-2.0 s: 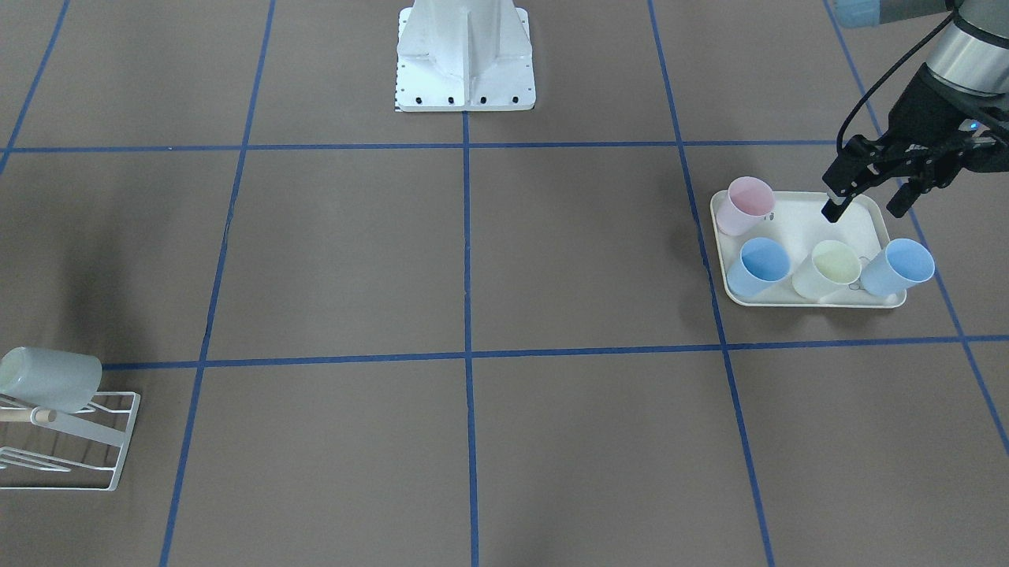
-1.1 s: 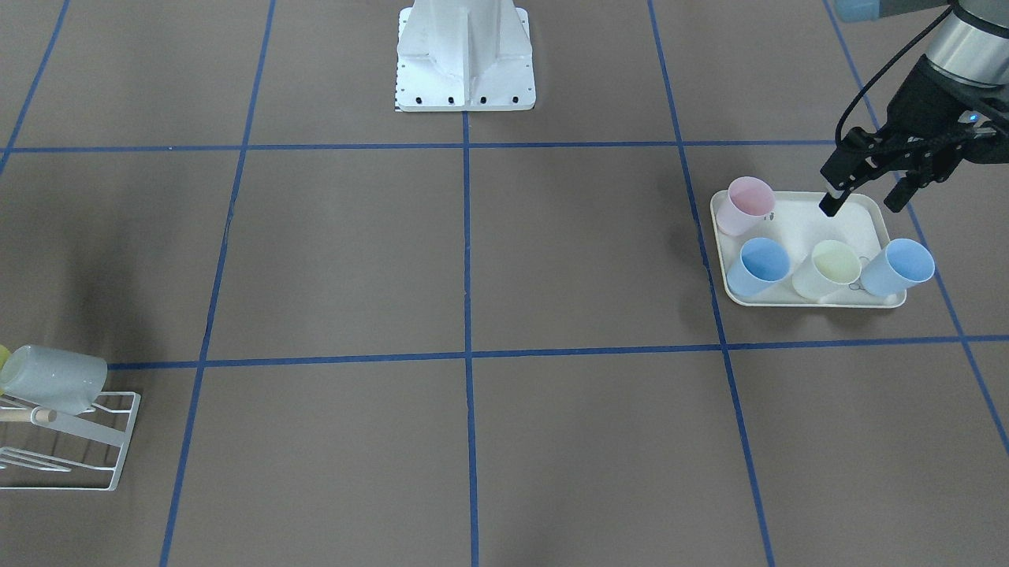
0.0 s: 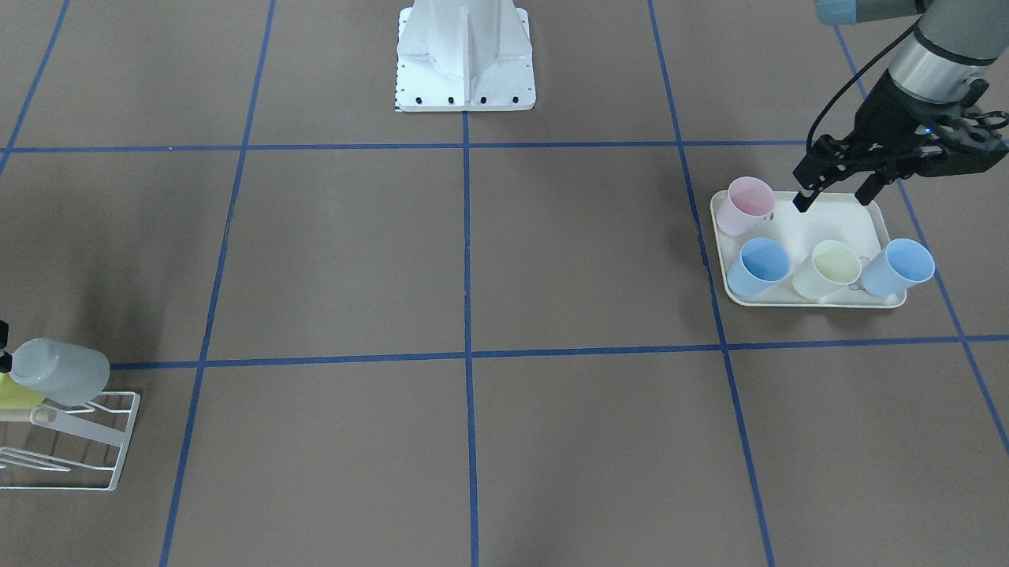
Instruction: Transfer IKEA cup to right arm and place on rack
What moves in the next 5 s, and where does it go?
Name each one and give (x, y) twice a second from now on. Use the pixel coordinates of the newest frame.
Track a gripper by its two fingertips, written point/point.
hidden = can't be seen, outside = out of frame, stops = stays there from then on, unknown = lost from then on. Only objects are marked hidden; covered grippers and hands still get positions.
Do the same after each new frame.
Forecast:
pink cup: (744, 206) (744, 206) (744, 206) (743, 207) (741, 208) (732, 194) (701, 173) (657, 151) (602, 132) (548, 114) (503, 92)
robot's left gripper: (855, 201)/(798, 206) (813, 189)/(763, 197) (804, 195)/(764, 202) (788, 196)/(753, 203) (773, 196)/(749, 201) (758, 194)/(755, 194) (741, 159)/(740, 159) (670, 144)/(669, 144) (582, 110)/(581, 110) (536, 99)/(535, 99) (523, 81)/(522, 82)
robot's right gripper: (0, 367)/outside outside (1, 364)/outside (4, 361)/outside (7, 358)/outside (8, 358)/outside (55, 346)/outside (182, 304)/(118, 323) (271, 217)/(234, 251) (331, 115)/(326, 169) (386, 30)/(400, 93)

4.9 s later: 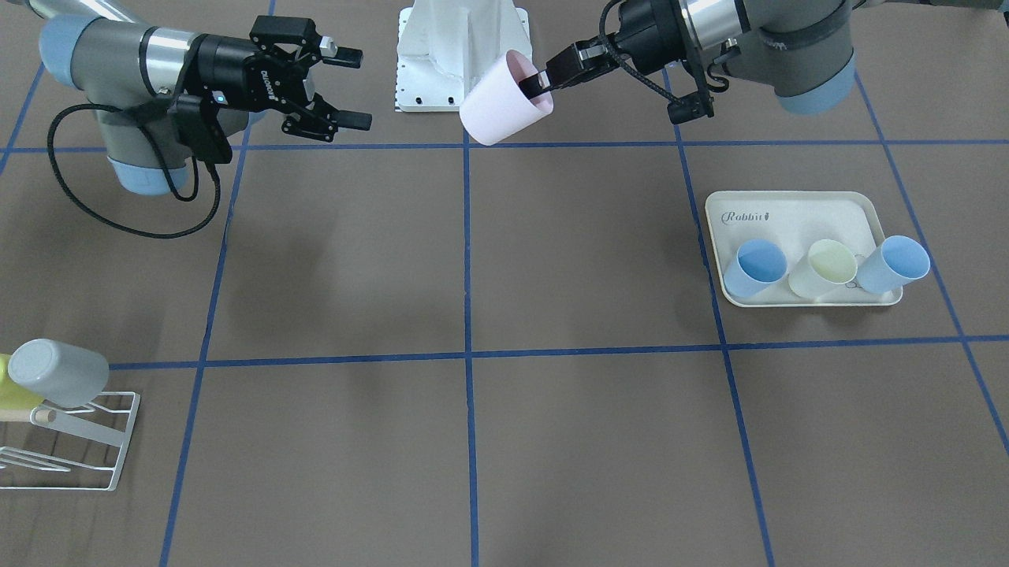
pink cup: (504, 99) (499, 60) (497, 51) (495, 45) (494, 40) (492, 38) (494, 35) (498, 30) (448, 97) (398, 165) (256, 225)
robot's left gripper: (524, 87)/(523, 87) (517, 47)/(517, 47) (516, 26)/(516, 27) (515, 22)/(515, 23) (512, 21)/(512, 21) (510, 19)/(510, 20) (510, 22)/(510, 23) (510, 20)/(510, 22) (535, 11)/(542, 26) (592, 87)/(592, 85) (623, 155)/(608, 155)
robot's right gripper: (376, 42)/(388, 103) (413, 13)/(431, 80) (437, 1)/(460, 72) outside/(470, 69) outside/(474, 71) (455, 5)/(480, 75) (459, 9)/(481, 73) (462, 15)/(481, 69) (453, 20)/(472, 73) (387, 128)/(392, 175) (263, 231)/(244, 265)

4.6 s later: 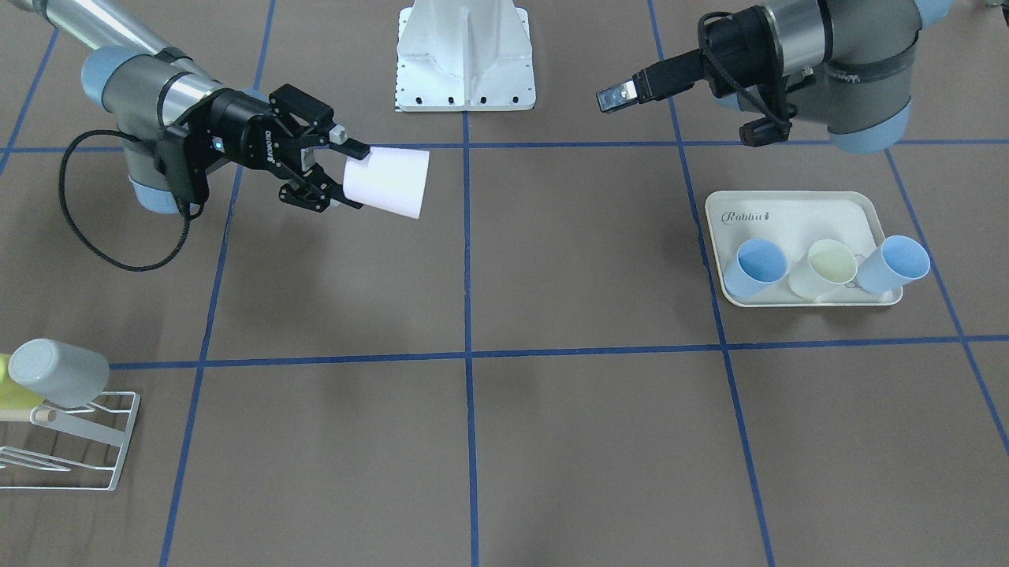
pink cup: (386, 181) (215, 239) (43, 298) hidden hidden hidden hidden hidden hidden hidden hidden
robot's left gripper: (603, 106)/(599, 102) (630, 170)/(611, 172) (665, 211)/(638, 219) (688, 229)/(657, 240) (695, 234)/(663, 246) (704, 241)/(670, 255) (704, 239)/(670, 252) (717, 242)/(680, 254) (830, 227)/(782, 236) (925, 220)/(868, 223) (952, 241)/(897, 241)
robot's right gripper: (364, 158)/(362, 202) (225, 248)/(200, 279) (22, 278)/outside outside outside outside outside outside outside outside outside

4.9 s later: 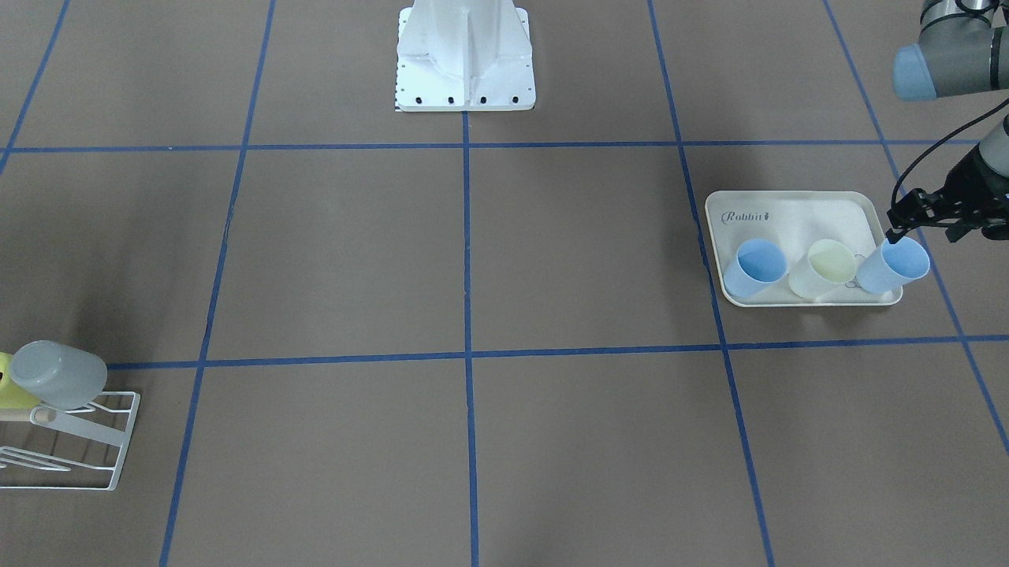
light blue cup: (892, 265) (894, 266) (896, 267) (905, 266) (947, 254) (943, 232) (898, 199) (788, 151) (664, 101) (544, 51) (513, 26)
robot's left gripper: (945, 238)/(889, 238) (964, 253)/(910, 255) (964, 258)/(911, 262) (930, 262)/(917, 263) (959, 253)/(958, 253) outside (956, 180)/(955, 180) (781, 181)/(780, 181) (672, 132)/(671, 132) (579, 57)/(579, 56) (547, 25)/(547, 24)
robot's right gripper: outside (9, 379)/outside (15, 376)/outside (34, 367)/outside (75, 360)/outside (187, 332)/(114, 347) (320, 274)/(262, 294) (415, 139)/(385, 183) (445, 23)/(438, 88) outside/(444, 43) outside/(449, 15)

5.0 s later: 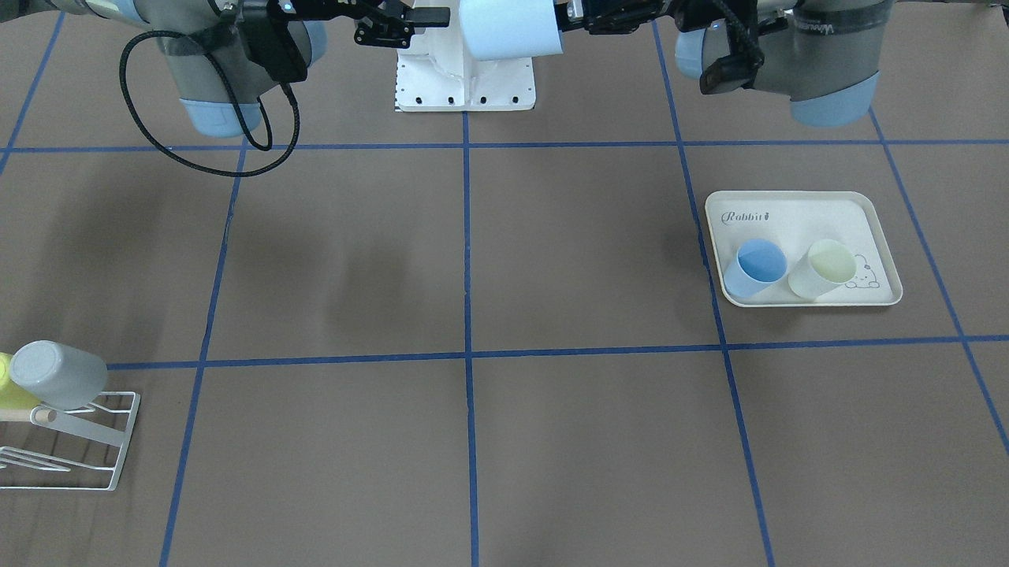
light blue cup: (511, 24) (501, 16) (491, 8) (482, 1) (479, 0) (477, 0) (445, 27) (368, 96) (291, 165) (238, 213) hidden
robot's left gripper: (545, 24)/(545, 23) (529, 7)/(529, 7) outside outside outside outside outside (622, 55)/(629, 33) (733, 180)/(716, 164) (825, 234)/(794, 223) (880, 272)/(835, 267)
robot's right gripper: outside/(449, 15) outside/(451, 12) outside/(453, 12) outside/(455, 14) outside/(458, 10) outside outside/(459, 1) outside/(412, 45) (323, 96)/(314, 148) (186, 203)/(151, 246) (24, 303)/outside

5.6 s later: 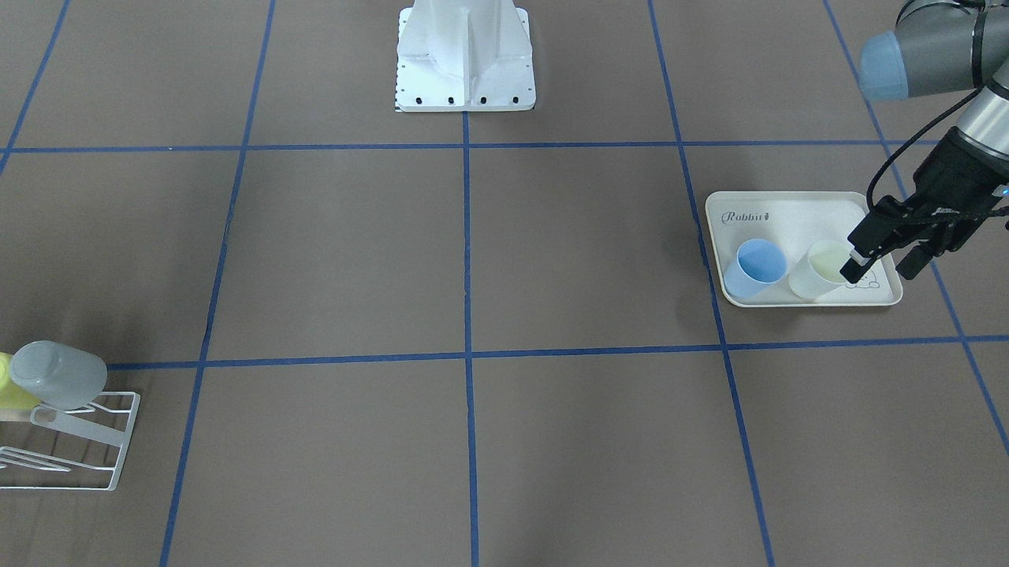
light blue cup: hidden hidden (0, 487) (0, 480) (1, 472) (8, 462) (25, 466) stops
robot's left gripper: (900, 275)/(848, 277) (906, 259)/(854, 262) (905, 255)/(853, 257) (903, 253)/(852, 255) (901, 252)/(849, 254) (900, 252)/(848, 254) (898, 243)/(846, 247) (883, 241)/(831, 245) (880, 251)/(829, 257) (878, 257)/(834, 264) (852, 263)/(836, 265)
robot's right gripper: outside outside outside outside outside outside (4, 430)/outside (11, 419)/outside (14, 402)/outside stops

